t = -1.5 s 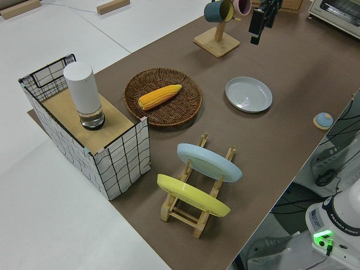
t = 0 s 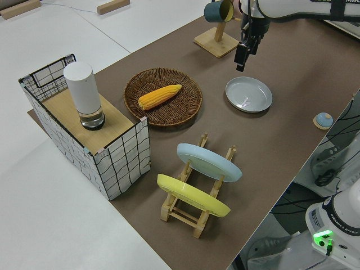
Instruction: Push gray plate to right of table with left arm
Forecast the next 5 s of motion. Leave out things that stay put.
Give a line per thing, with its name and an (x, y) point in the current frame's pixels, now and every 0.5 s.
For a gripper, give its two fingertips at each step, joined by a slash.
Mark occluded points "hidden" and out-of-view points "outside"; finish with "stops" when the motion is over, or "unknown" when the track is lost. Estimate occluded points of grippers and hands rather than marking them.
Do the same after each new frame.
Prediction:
gray plate: (249, 94) (249, 94) (249, 94) (249, 94) (249, 94) (249, 94) (250, 93) (250, 92) (256, 88) (270, 79) (284, 70)
black robot gripper: (240, 70)/(253, 54) (238, 77)/(251, 61) (236, 83)/(249, 67) (235, 92)/(247, 77) (234, 102)/(245, 87) (233, 111)/(244, 97) (236, 109)/(243, 99) (239, 106)/(243, 101) (248, 102)/(249, 99) (264, 93)/(266, 90) (280, 84)/(282, 82)

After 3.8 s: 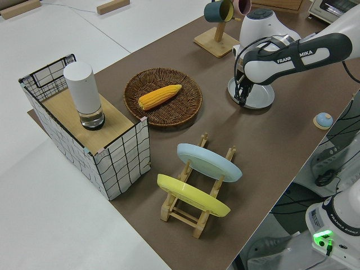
gray plate: (251, 91) (265, 82) (279, 74) (289, 67) (293, 64) (297, 62) stops
black robot gripper: (241, 105)/(243, 102) (257, 97)/(259, 94) (273, 88)/(275, 85) (285, 82)/(289, 78) (289, 82)/(296, 74) (293, 82)/(303, 70) (282, 76)/(293, 62) (264, 70)/(276, 55) (246, 67)/(260, 52) (247, 50)/(261, 34) (249, 33)/(263, 16)

